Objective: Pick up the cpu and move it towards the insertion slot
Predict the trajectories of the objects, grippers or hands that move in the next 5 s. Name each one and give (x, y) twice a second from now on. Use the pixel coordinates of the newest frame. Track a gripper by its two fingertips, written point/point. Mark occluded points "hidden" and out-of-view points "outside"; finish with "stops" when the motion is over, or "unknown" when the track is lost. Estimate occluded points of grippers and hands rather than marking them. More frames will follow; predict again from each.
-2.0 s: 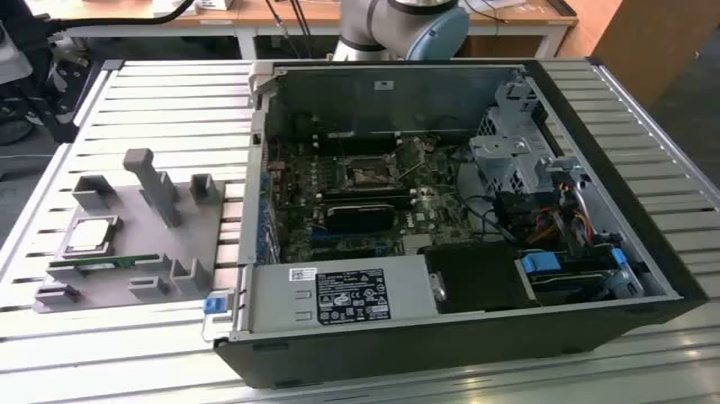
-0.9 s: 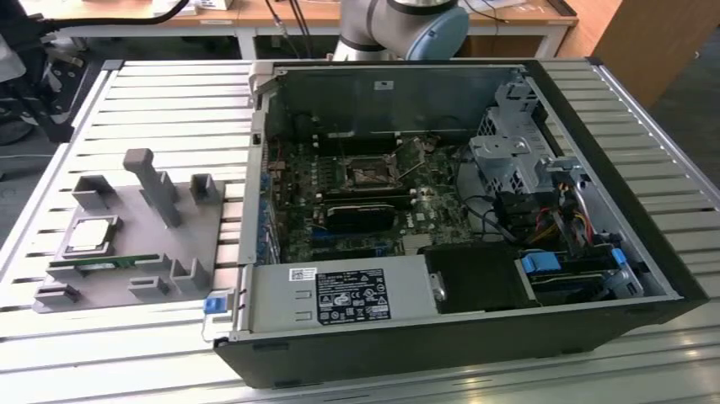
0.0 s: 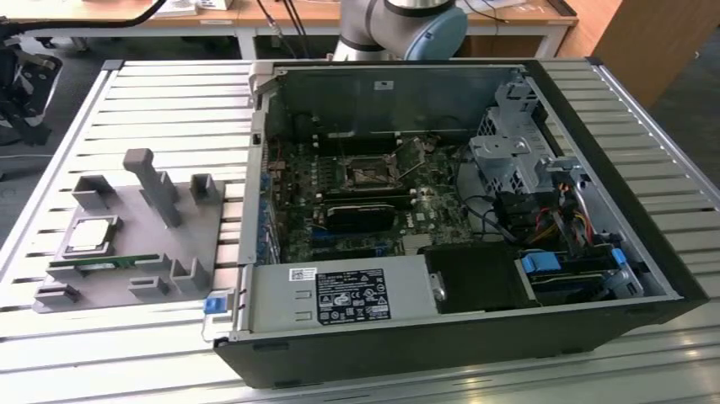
gripper: (46, 138)/(45, 138) (34, 142)/(33, 142) (28, 146)/(27, 146) (34, 152)/(27, 152) (45, 157)/(21, 159) (56, 159)/(11, 162) (63, 162)/(8, 165) (69, 167)/(9, 170) (72, 173)/(13, 176) (75, 178)/(17, 181) (78, 181)/(20, 185)

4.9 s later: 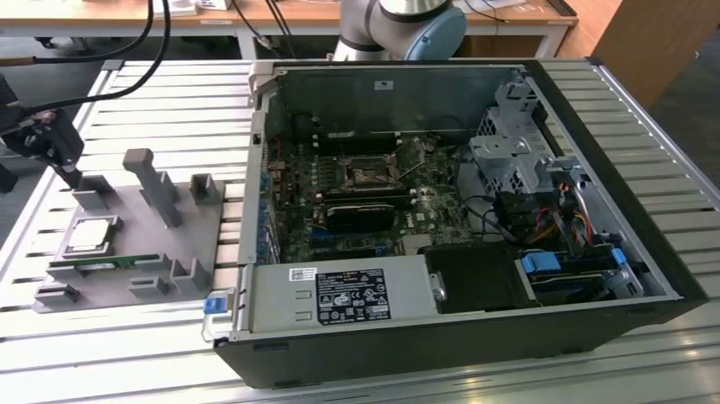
gripper: (78, 181)/(20, 185) (80, 184)/(23, 188) (83, 188)/(26, 192) (85, 191)/(29, 195) (88, 194)/(32, 198) (91, 198)/(36, 202) (94, 201)/(39, 205) (96, 204)/(42, 208) (99, 208)/(46, 212) (102, 211)/(50, 216) (103, 214)/(52, 218)

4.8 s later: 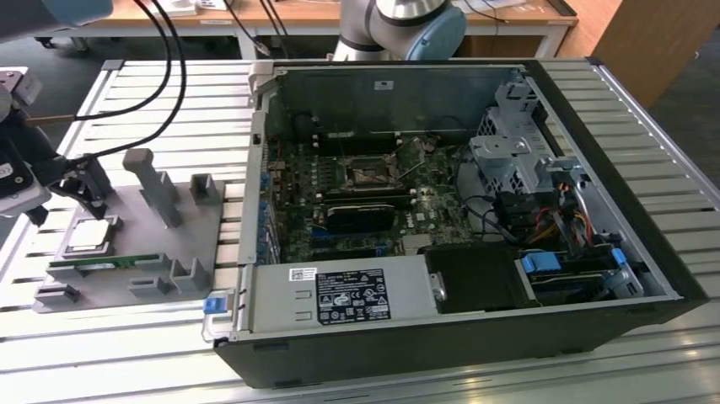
gripper: (103, 213)/(51, 217) (104, 215)/(53, 219) (107, 218)/(55, 222) (109, 221)/(58, 225) (111, 223)/(60, 227) (112, 224)/(62, 228) (114, 226)/(64, 230) (115, 228)/(66, 232) (116, 229)/(67, 233) stops

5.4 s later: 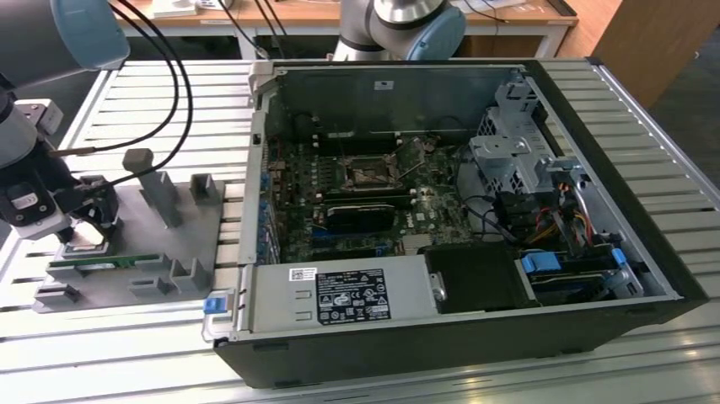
silver square CPU: (89, 235) (87, 235) (87, 235) (84, 232) (83, 231) (81, 229) (80, 227) (79, 226) (77, 224) stops
gripper: (111, 232)/(74, 235) (111, 232)/(75, 235) (110, 232)/(77, 234) (109, 231)/(76, 233) (107, 229)/(74, 231) (106, 228)/(73, 230) (104, 226)/(71, 228) (103, 225)/(69, 227) (102, 223)/(68, 225) stops

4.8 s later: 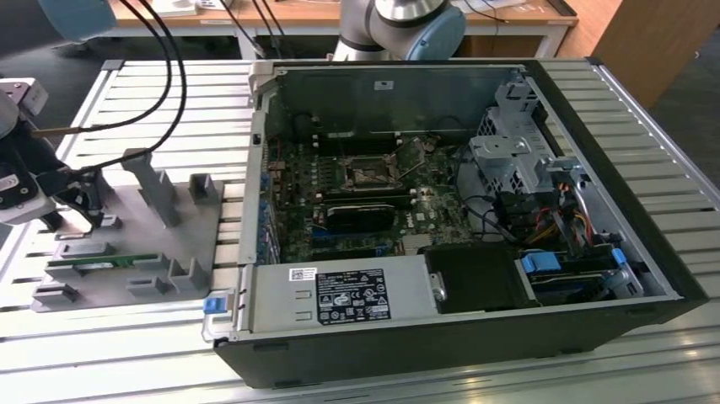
silver square CPU: (74, 221) (73, 219) (71, 217) (69, 215) (68, 214) (67, 213) (65, 211) stops
gripper: (100, 220)/(65, 223) (98, 218)/(63, 220) (96, 217)/(61, 219) (95, 215)/(60, 218) (94, 214)/(59, 216) (93, 213)/(57, 215) stops

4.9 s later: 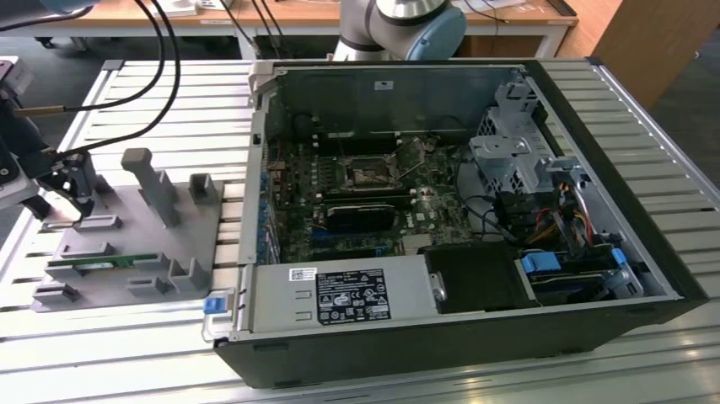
silver square CPU: (62, 209) (61, 208) (60, 207) (59, 206) (57, 204) (55, 202) (53, 201) (52, 199) (50, 198) stops
gripper: (90, 209)/(54, 211) (89, 209)/(53, 211) (88, 207)/(52, 210) (88, 207)/(52, 209) (87, 205)/(50, 208) (85, 203)/(48, 206) (83, 201)/(46, 203) (81, 199)/(44, 201) (79, 197)/(42, 199) (78, 195)/(40, 198) (76, 193)/(38, 195)

